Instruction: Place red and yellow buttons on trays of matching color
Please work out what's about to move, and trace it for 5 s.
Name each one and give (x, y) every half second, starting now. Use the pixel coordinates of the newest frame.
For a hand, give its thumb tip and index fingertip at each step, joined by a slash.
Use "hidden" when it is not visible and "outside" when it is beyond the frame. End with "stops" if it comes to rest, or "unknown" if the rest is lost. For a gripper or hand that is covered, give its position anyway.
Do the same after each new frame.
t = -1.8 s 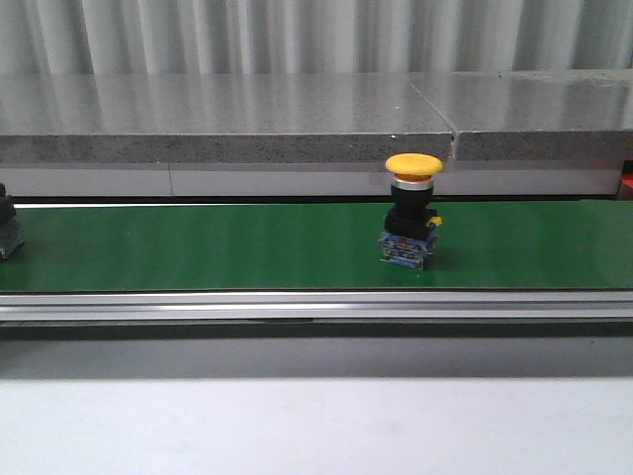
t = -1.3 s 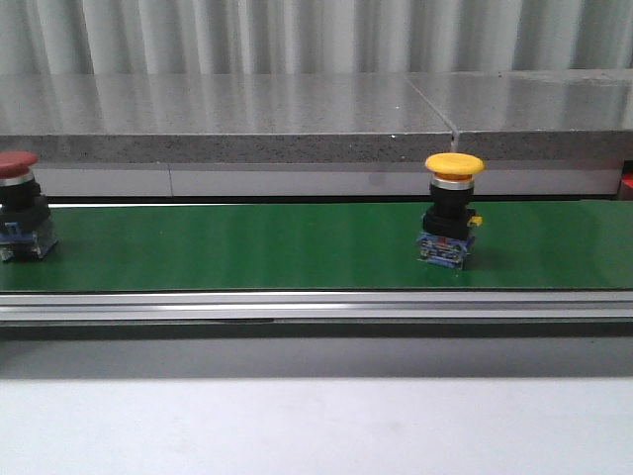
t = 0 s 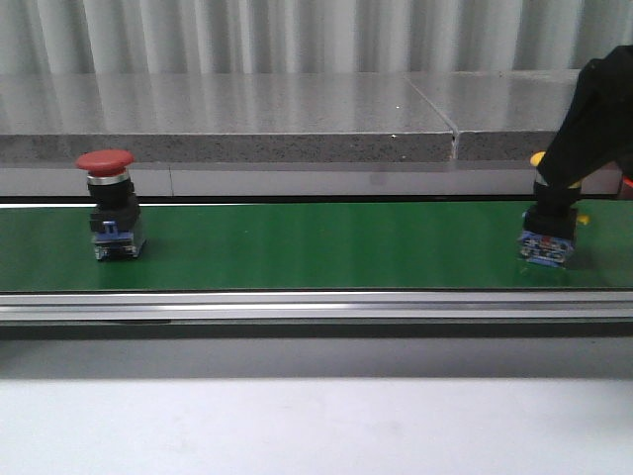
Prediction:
yellow push button: (553, 209) (573, 188) hidden hidden hidden hidden hidden hidden hidden hidden hidden
red push button: (113, 205) (148, 205) (183, 205) (220, 205) (257, 205) (295, 204) (334, 203) (373, 203) (410, 203) (446, 203) (484, 202)
black-gloved hand: (550, 181)/(568, 175) (557, 179)/(584, 170) outside outside outside outside outside outside outside outside outside

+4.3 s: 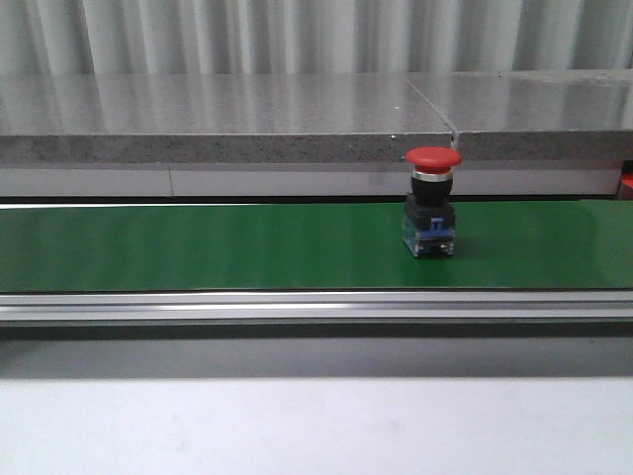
red push button: (431, 203) (469, 203) (507, 202) (545, 199) (586, 182) hidden hidden hidden hidden hidden hidden
black-gloved hand: outside outside outside (573, 184)/(587, 173) (579, 176)/(602, 167) outside outside outside outside outside outside

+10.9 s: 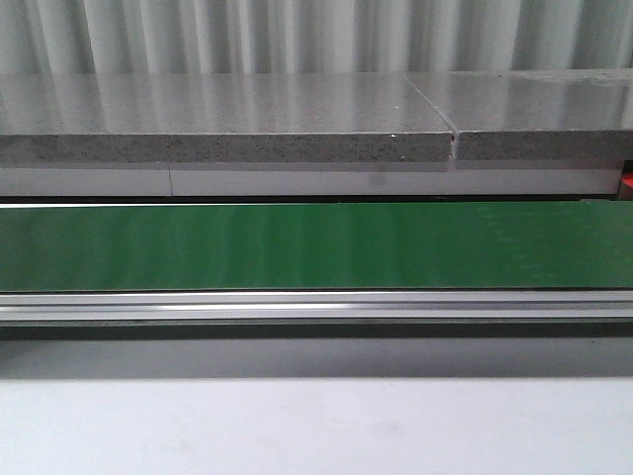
yellow push button: hidden hidden hidden hidden hidden hidden hidden (14, 207) (46, 206) (86, 205) (131, 204)

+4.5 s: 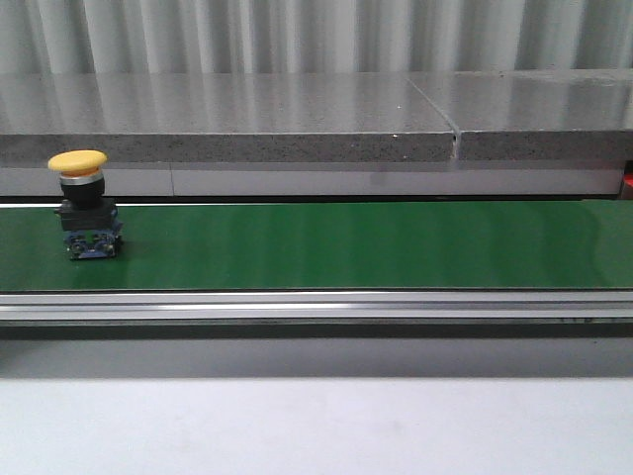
yellow push button: (86, 205) (131, 204) (169, 204) (204, 204) (240, 204) (277, 204) (314, 203) (353, 203) (390, 203) (427, 202) (466, 202)
red push button: hidden hidden hidden hidden hidden hidden hidden hidden (3, 215) (16, 212) (49, 211)

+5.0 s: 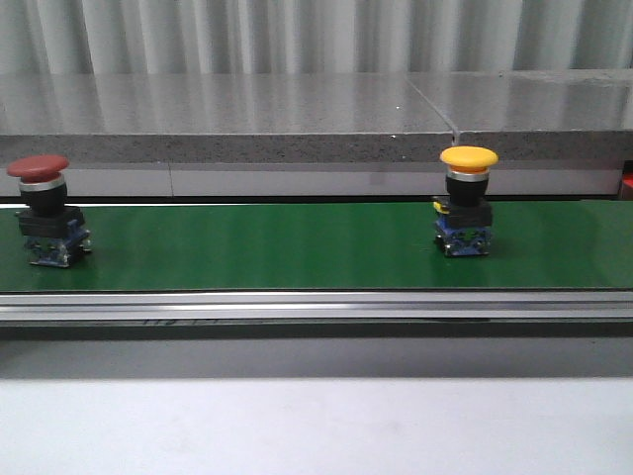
yellow push button: (466, 202) (503, 202) hidden hidden hidden hidden hidden hidden hidden hidden hidden
red push button: (49, 211) (86, 211) (124, 210) (162, 210) (201, 210) (240, 210) (277, 210) (315, 209) (352, 209) (394, 208) (433, 208)

